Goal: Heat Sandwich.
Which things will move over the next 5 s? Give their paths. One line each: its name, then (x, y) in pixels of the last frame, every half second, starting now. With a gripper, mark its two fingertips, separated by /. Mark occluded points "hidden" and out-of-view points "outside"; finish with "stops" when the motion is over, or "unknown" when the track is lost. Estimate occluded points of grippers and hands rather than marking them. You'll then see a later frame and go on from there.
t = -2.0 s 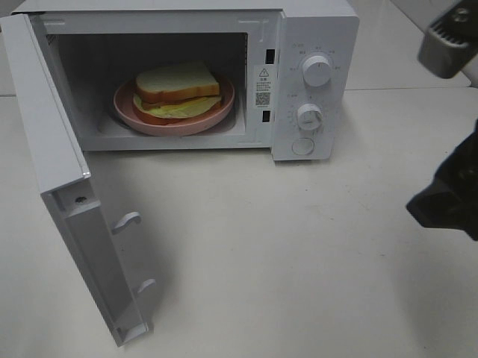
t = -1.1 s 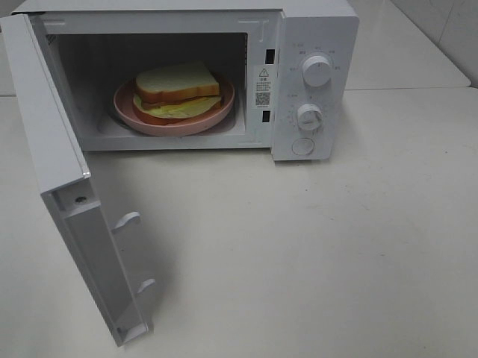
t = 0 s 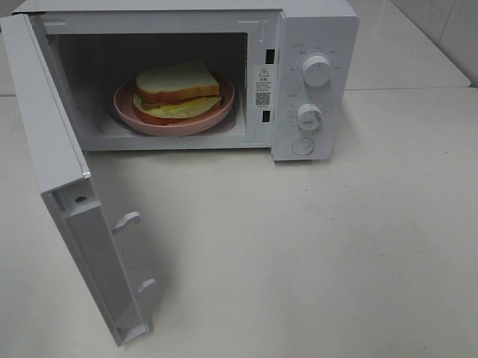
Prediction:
white microwave door: (70, 169) (70, 169) (70, 169) (70, 169) (70, 169) (70, 169) (70, 169) (70, 169) (70, 169) (82, 165) (119, 144)
left gripper: outside outside outside outside outside outside outside outside outside (43, 116)/(46, 125) (85, 108)/(89, 117)

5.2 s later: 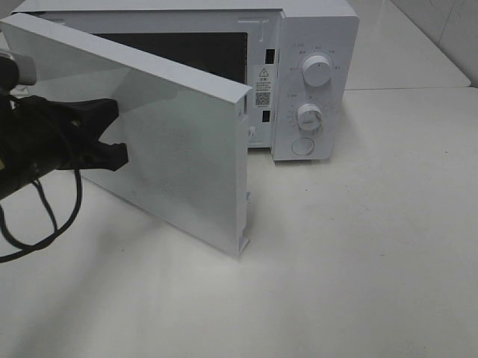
white microwave door: (139, 132) (151, 110) (153, 98) (154, 92) (155, 90) stops
left gripper: (114, 103)/(117, 112) (166, 85)/(170, 95) (204, 69)/(208, 77) (230, 63)/(235, 70) (244, 64)/(249, 70) (234, 69)/(240, 76) (214, 80)/(220, 87) (261, 158)/(258, 170) (213, 212)/(205, 224) (108, 202)/(98, 215) outside

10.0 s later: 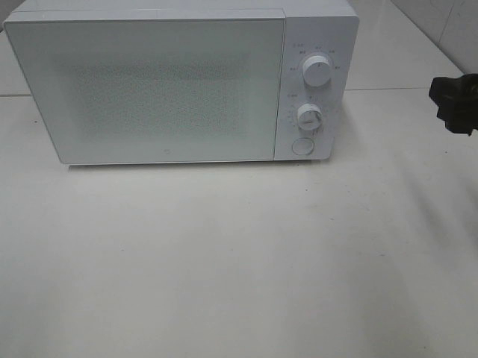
right gripper: (431, 94)/(435, 81) (372, 119)/(376, 107) (323, 124)/(331, 117) (296, 116)/(318, 116) (285, 115)/(327, 115) (285, 116)/(328, 116) (285, 117)/(328, 116) (285, 118)/(329, 117) (293, 117)/(324, 117) (298, 115)/(321, 118) (301, 112)/(318, 122)

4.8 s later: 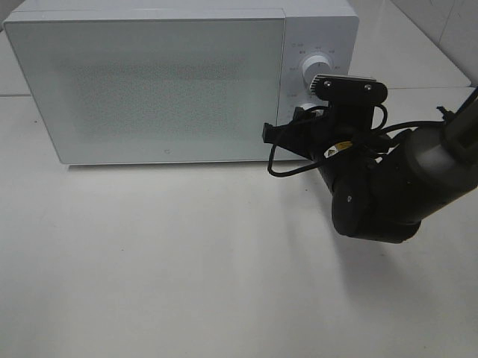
right gripper: (298, 114)/(320, 120) (304, 109)/(315, 125) (310, 107)/(310, 128) (314, 107)/(306, 128) (316, 108)/(304, 128) (316, 105)/(303, 130) (313, 98)/(300, 136) (311, 90)/(297, 142) (297, 97)/(296, 148) (272, 121)/(277, 126) (265, 178)/(268, 155)

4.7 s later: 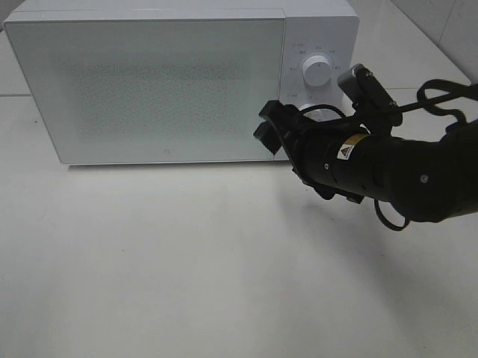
right gripper: (258, 135)/(265, 110) (269, 207)/(270, 185) (337, 262)/(330, 240) (407, 300)/(394, 279) outside outside outside outside outside outside outside

